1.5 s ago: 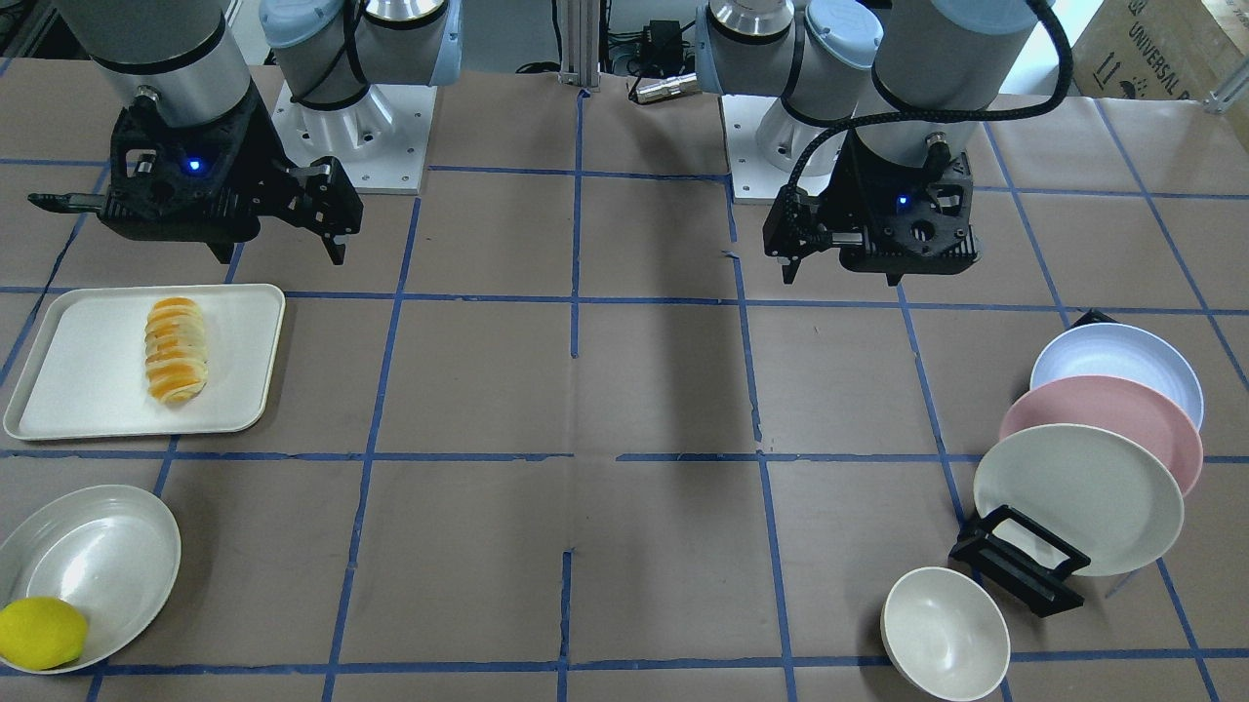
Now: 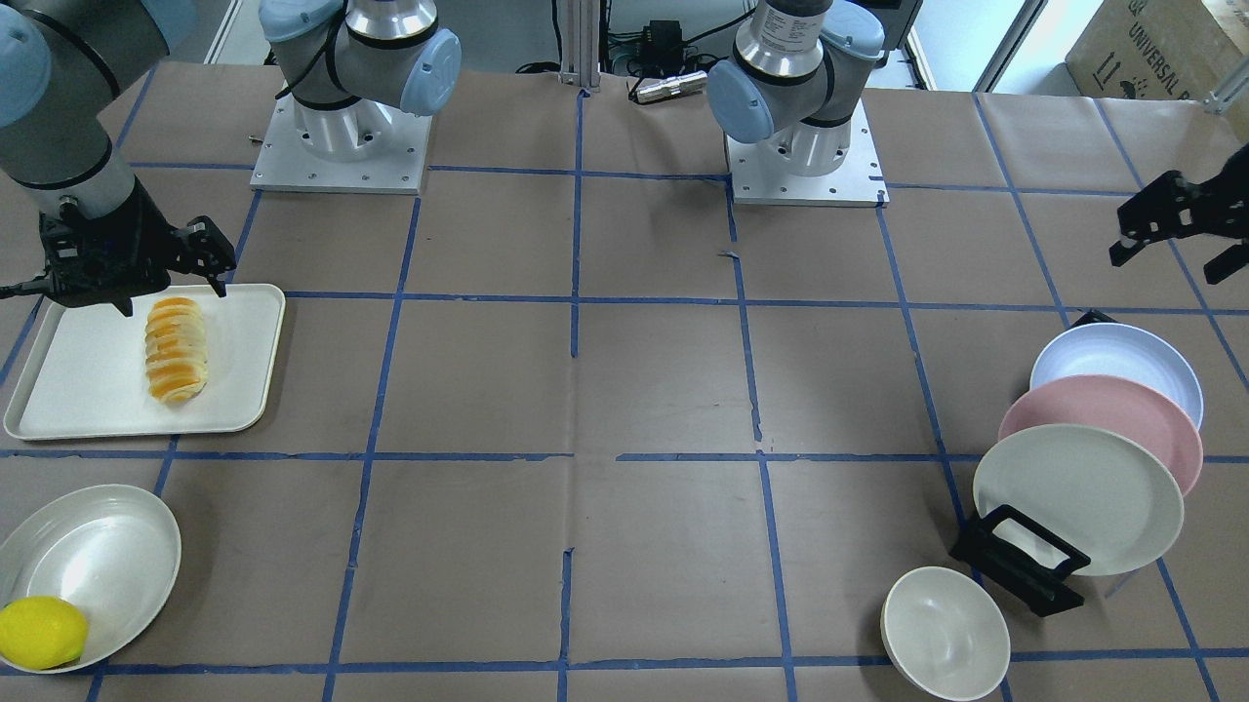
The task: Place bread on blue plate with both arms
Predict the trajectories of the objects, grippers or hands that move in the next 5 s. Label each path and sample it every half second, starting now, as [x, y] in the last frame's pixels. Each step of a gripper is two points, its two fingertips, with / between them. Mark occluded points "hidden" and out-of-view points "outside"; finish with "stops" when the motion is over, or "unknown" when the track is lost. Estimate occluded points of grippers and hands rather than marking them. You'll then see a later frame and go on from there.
striped golden bread roll: [176, 349] [176, 349] [176, 349] [176, 349] [176, 349] [176, 349] [176, 349] [159, 317] [134, 268] [119, 216] [109, 163]
robot's left gripper: [1199, 278]/[1111, 262] outside/[1196, 261] outside/[1219, 304] outside/[1210, 352] [1243, 393]/[1187, 365] [1224, 405]/[1170, 376] [1216, 411]/[1162, 382] [1209, 420]/[1161, 394] [1201, 420]/[1160, 397] [1187, 417]/[1163, 404] [1187, 412]/[1185, 410]
robot's right gripper: [220, 293]/[133, 310] [225, 301]/[145, 316] [227, 323]/[149, 336] [214, 334]/[136, 345] [217, 348]/[142, 359] [218, 354]/[144, 365] [194, 359]/[169, 363] [180, 356]/[171, 357] [141, 285]/[132, 285] [120, 220]/[110, 219] [109, 172]/[99, 170]

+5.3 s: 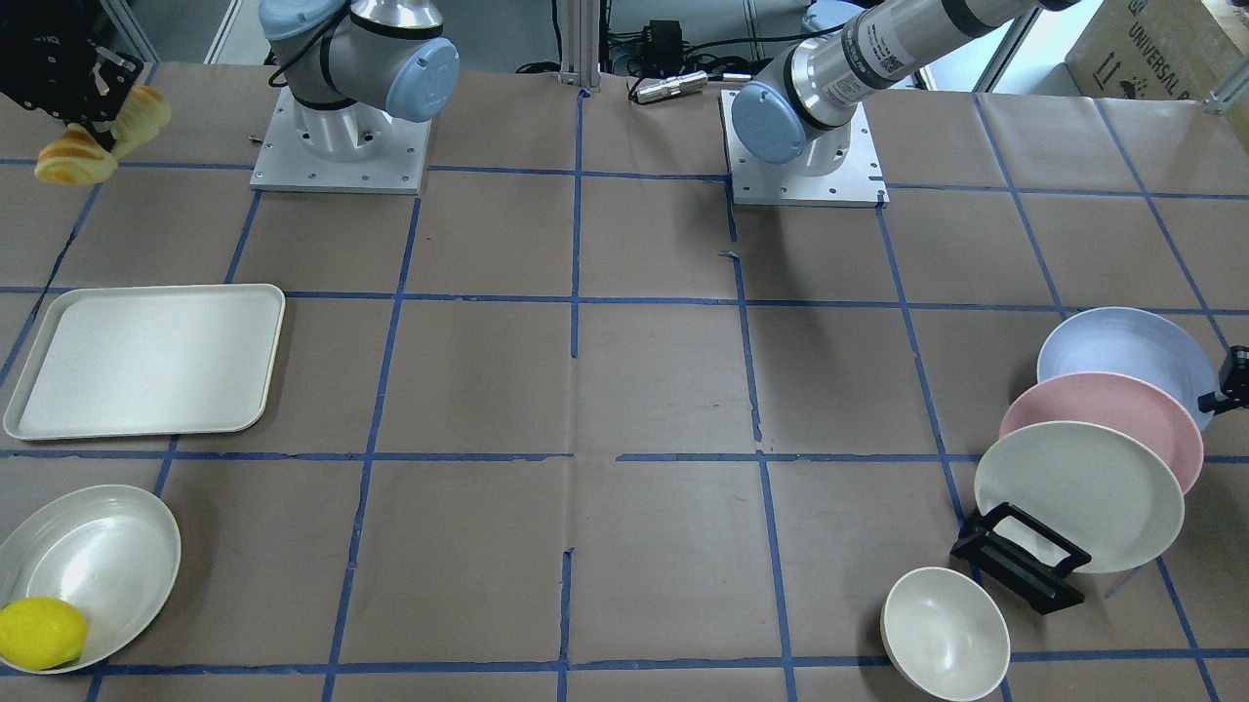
striped golden bread roll: [103, 136] [96, 108] [93, 83] [145, 106] [197, 129] [265, 181] [336, 237] [392, 285] [423, 319] [455, 353] [485, 374]
light blue plate: [1128, 371] [1153, 323] [1171, 279] [1089, 277] [1006, 275] [854, 324] [691, 381] [584, 421] [575, 431] [565, 441] [564, 444]
robot's left gripper: [1207, 407]/[1205, 406] outside outside outside [1129, 310]/[1126, 308] [892, 350]/[889, 348] [733, 431]/[730, 429] [651, 461]/[648, 460] [630, 471]/[628, 470] [642, 490]/[620, 480] [740, 481]/[664, 455]
robot's right gripper: [103, 151]/[92, 149] [107, 127]/[96, 125] [88, 97]/[77, 95] [96, 96]/[85, 95] [192, 140]/[181, 140] [306, 190]/[295, 190] [368, 236]/[358, 236] [397, 287]/[389, 288] [436, 337]/[427, 337] [461, 349]/[453, 349] [484, 354]/[477, 355]

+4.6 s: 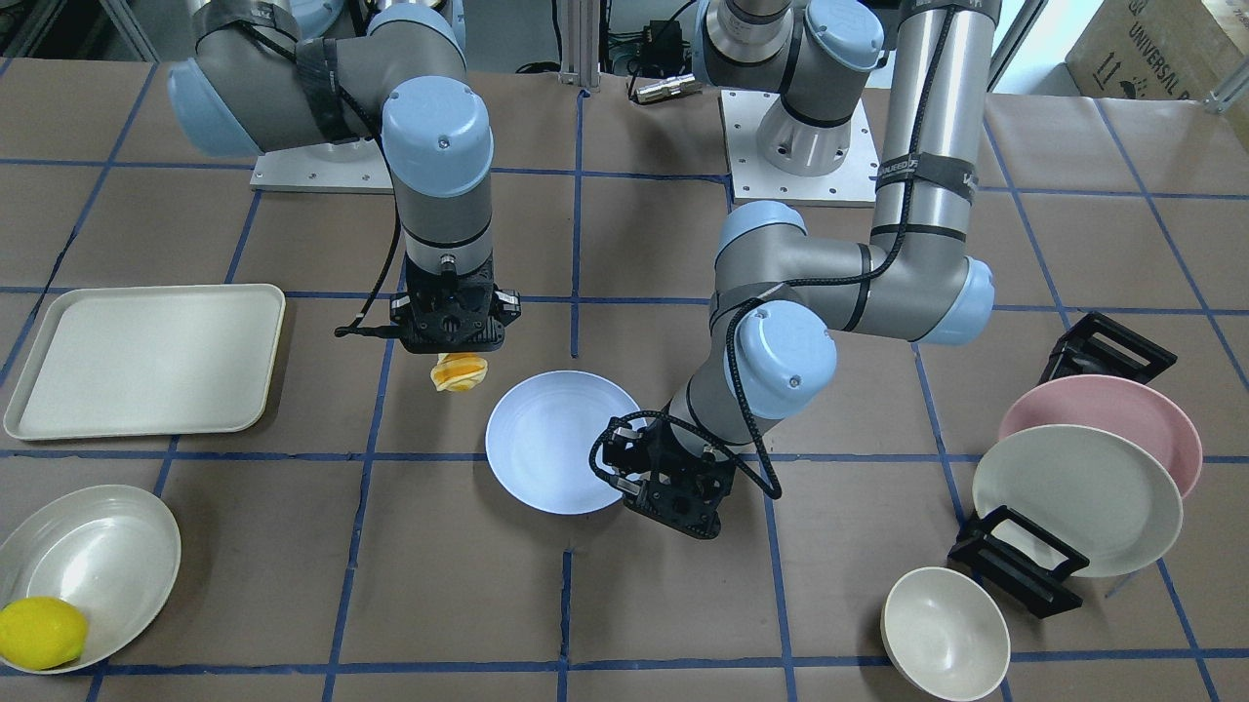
striped golden bread roll: [459, 357] [489, 377] [519, 397] [549, 416] [563, 423] [576, 430] [587, 429] stops
robot's left gripper: [651, 492]/[621, 479] [749, 475]/[672, 449] [802, 428]/[715, 403] [872, 364]/[772, 343] [907, 330]/[803, 313] [908, 326]/[804, 309] [910, 319]/[805, 304] [912, 312]/[807, 298] stops
robot's right gripper: [464, 349]/[456, 350] [490, 356]/[482, 357] [522, 377]/[515, 378] [550, 410]/[542, 411] [565, 424]/[558, 425] [570, 424]/[553, 426] [589, 422]/[538, 428] [580, 417]/[506, 424] [480, 391]/[393, 391] [381, 341]/[282, 330] [327, 223]/[223, 212]

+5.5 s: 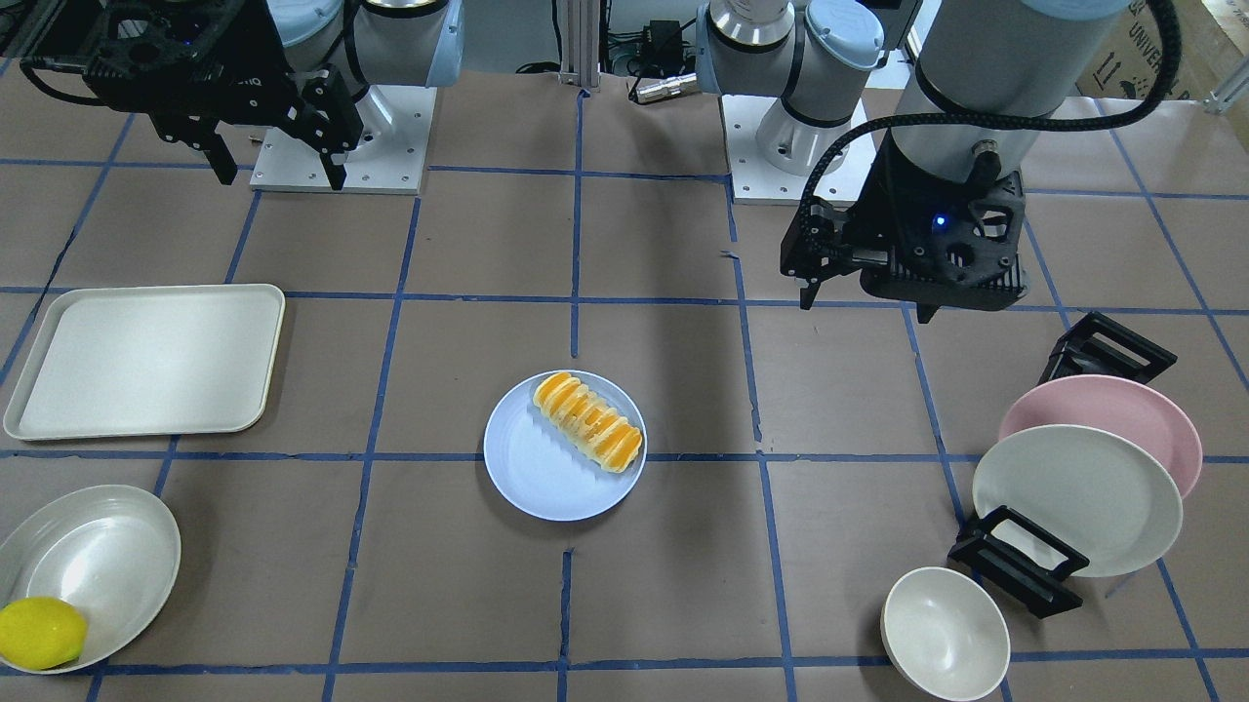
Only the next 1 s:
robot's left gripper: [916, 313]/[809, 300] [894, 288]/[791, 272] [889, 267]/[787, 251]

